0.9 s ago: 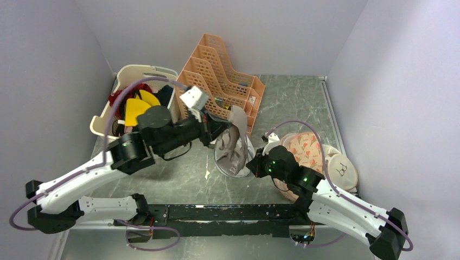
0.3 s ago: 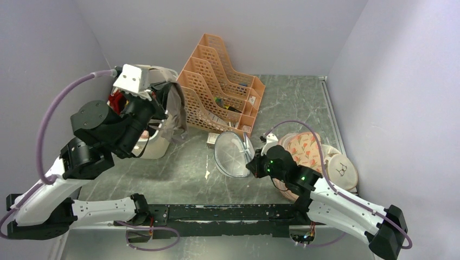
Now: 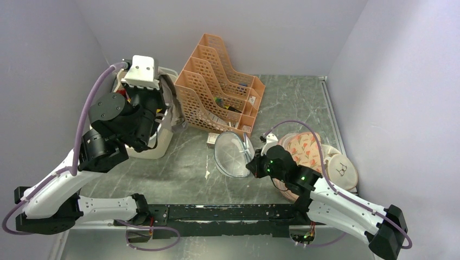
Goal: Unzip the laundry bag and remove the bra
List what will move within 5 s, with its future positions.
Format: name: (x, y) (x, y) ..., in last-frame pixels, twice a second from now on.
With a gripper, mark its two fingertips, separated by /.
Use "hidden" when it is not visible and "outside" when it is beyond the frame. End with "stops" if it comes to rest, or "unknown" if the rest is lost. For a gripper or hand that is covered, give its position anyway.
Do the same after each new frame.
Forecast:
white mesh laundry bag: (234, 154) (234, 154) (234, 154) (234, 154) (234, 154) (233, 153) (232, 154) (227, 158) (225, 161) stops
grey-beige bra: (171, 104) (148, 112) (139, 118) (143, 117) (144, 115) stops
robot's left gripper: (159, 74)/(159, 74) (131, 69)/(131, 69) (123, 92)/(123, 92) (141, 102)/(152, 101) (141, 98)/(164, 96) (185, 120)/(199, 122) (212, 155)/(223, 158) (214, 157)/(214, 157) (209, 163)/(209, 163) stops
robot's right gripper: (247, 165)/(247, 165) (248, 166)/(248, 165) (248, 166)/(248, 166) (248, 166)/(248, 166) (248, 164)/(248, 164) (246, 164)/(249, 163) (242, 158)/(255, 155) (253, 149)/(271, 151) (259, 154)/(268, 156) (262, 157)/(266, 157) (257, 153)/(261, 154)

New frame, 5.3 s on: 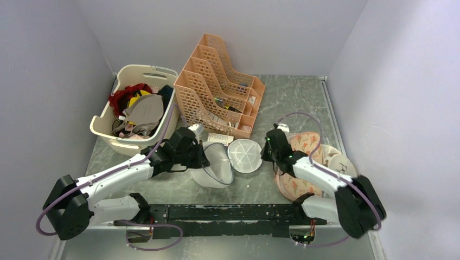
white mesh laundry bag: (224, 162) (226, 158) (218, 160) (212, 162) (210, 164) stops
robot's left gripper: (209, 164)/(209, 164) (208, 163)/(218, 164) (200, 157)/(214, 159) (188, 160)/(200, 160) (165, 148)/(180, 146) (162, 141)/(181, 141) (171, 124)/(192, 125) (176, 112)/(196, 116) (172, 113)/(191, 118) (171, 117)/(190, 122) (162, 92)/(184, 94)
robot's right gripper: (262, 152)/(263, 152) (267, 138)/(267, 138) (246, 131)/(247, 131) (215, 149)/(216, 149) (192, 161)/(193, 161) (187, 161)/(202, 151) (241, 124)/(261, 120) (231, 134)/(245, 129) (193, 165)/(201, 161) (192, 156)/(207, 148) (267, 100)/(289, 101)

